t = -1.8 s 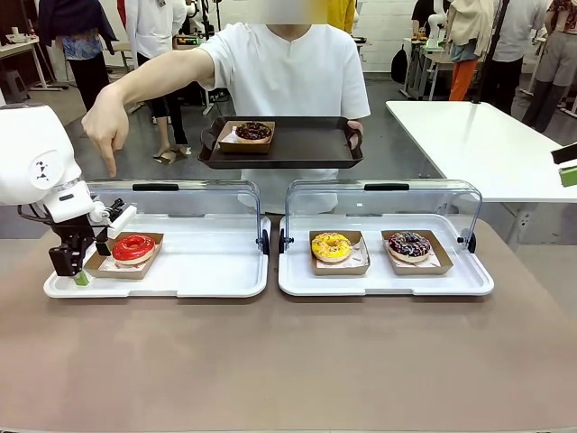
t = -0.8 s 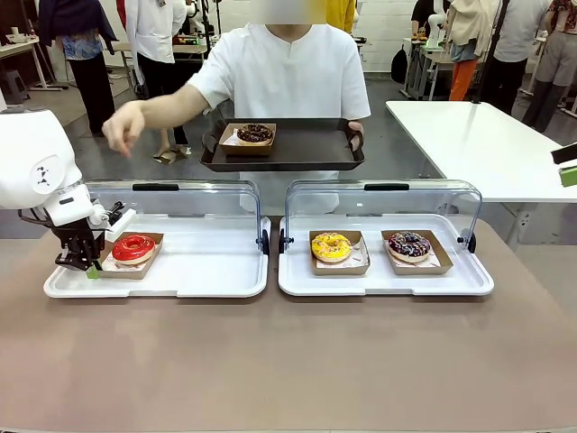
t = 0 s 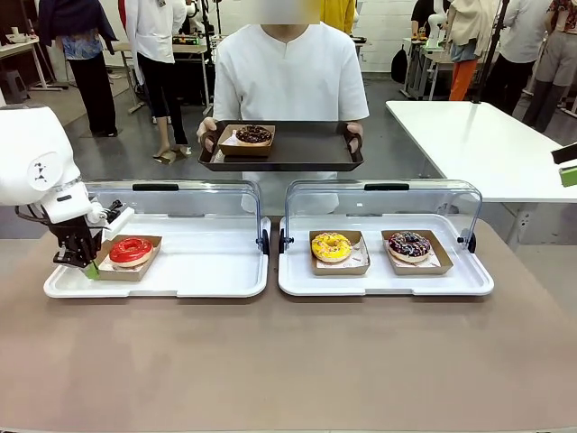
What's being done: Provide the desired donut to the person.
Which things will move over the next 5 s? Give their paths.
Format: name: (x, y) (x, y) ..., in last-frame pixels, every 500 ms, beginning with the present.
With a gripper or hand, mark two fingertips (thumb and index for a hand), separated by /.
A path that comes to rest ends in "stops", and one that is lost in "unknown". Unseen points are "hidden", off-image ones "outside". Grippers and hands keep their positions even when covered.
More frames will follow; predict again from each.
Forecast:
red glazed donut in cardboard box: (124, 257) (83, 235) (74, 180) (75, 171) (76, 169) (77, 168) (78, 165) (94, 140) (160, 87) (263, 127) (279, 142)
chocolate donut in cardboard box: (246, 140) (244, 139) (242, 138) (235, 137) (224, 148) (219, 157) stops
black serving tray with handles: (280, 146) (279, 145) (276, 144) (272, 144) (264, 156) (260, 165) stops
hand on the left: (215, 127)/(209, 149) (215, 127)/(207, 148) (212, 126)/(204, 147) (205, 126)/(195, 147) (193, 136)/(179, 158) (187, 145)/(173, 167) stops
hand on the right: (348, 127)/(352, 151) (347, 126)/(352, 149) (345, 126)/(350, 148) (342, 124)/(348, 147) (342, 133)/(349, 158) (341, 140)/(348, 168) stops
robot's left gripper: (92, 274)/(92, 274) (40, 241)/(41, 241) (22, 184)/(22, 184) (32, 175)/(32, 175) (32, 175)/(32, 174) (32, 174)/(32, 174) (32, 174)/(32, 174) (38, 137)/(38, 136) (116, 93)/(116, 92) (232, 133)/(233, 132) (257, 148)/(257, 148)

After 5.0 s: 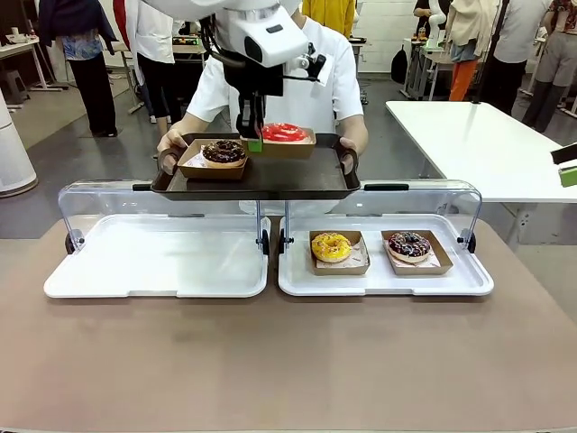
red glazed donut in cardboard box: (279, 142) (293, 148) (295, 154) (295, 156) (293, 156) (291, 156) (294, 149) (320, 138) (361, 126) (410, 116) (449, 108)
chocolate donut in cardboard box: (215, 159) (215, 158) (216, 157) (216, 156) (215, 156) (213, 155) (216, 148) (249, 138) (301, 130) (367, 124) (432, 121)
black serving tray with handles: (257, 167) (257, 166) (258, 165) (258, 164) (256, 163) (254, 162) (257, 155) (288, 144) (337, 134) (395, 125) (441, 119)
hand on the left: (185, 145)/(170, 168) (186, 144)/(170, 167) (186, 144)/(171, 166) (187, 143)/(171, 165) (186, 143)/(170, 164) (183, 142)/(167, 163) (185, 136)/(170, 156) (215, 129)/(207, 148) (262, 123)/(263, 139) (326, 122)/(336, 136) (403, 121)/(420, 135)
hand on the right: (341, 141)/(347, 170) (341, 139)/(347, 168) (342, 138)/(348, 166) (342, 137)/(348, 165) (340, 137)/(346, 164) (338, 136)/(345, 163) (339, 131)/(346, 157) (357, 122)/(363, 145) (385, 112)/(390, 130) (414, 105)/(419, 115) (422, 102)/(439, 97)
robot's left gripper: (257, 148)/(257, 148) (274, 155)/(274, 155) (276, 166)/(278, 158) (275, 165)/(278, 152) (271, 169)/(276, 146) (254, 164)/(264, 144) (83, 122)/(124, 105) (12, 170)/(48, 139) (3, 178)/(34, 146) (4, 177)/(36, 145) (7, 179)/(40, 150)

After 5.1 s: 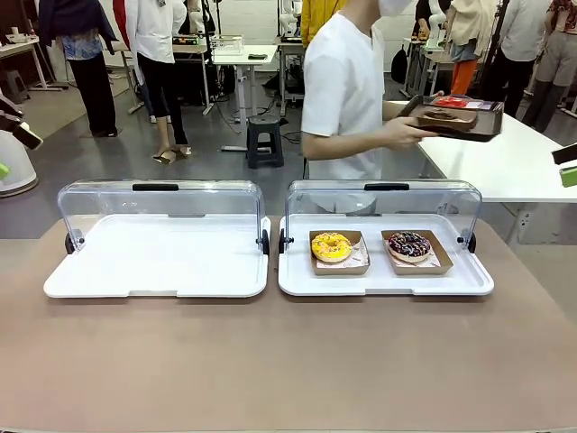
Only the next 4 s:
red glazed donut in cardboard box: (457, 106) (485, 112) (487, 125) (486, 138) (485, 145) stops
chocolate donut in cardboard box: (444, 120) (498, 126) (506, 141) (505, 154) (504, 161) stops
black serving tray with handles: (451, 118) (494, 123) (499, 135) (497, 148) (496, 156) stops
hand on the left: (418, 121)/(437, 134) (482, 133)/(502, 143) (499, 150)/(513, 156) (504, 162)/(516, 171) (508, 170)/(518, 180) stops
hand on the right: (424, 101)/(443, 93) (435, 106)/(450, 97) (443, 110)/(457, 117) (446, 121)/(459, 129) (448, 128)/(460, 136) stops
robot's left gripper: (5, 174)/(37, 146) outside outside outside outside outside stops

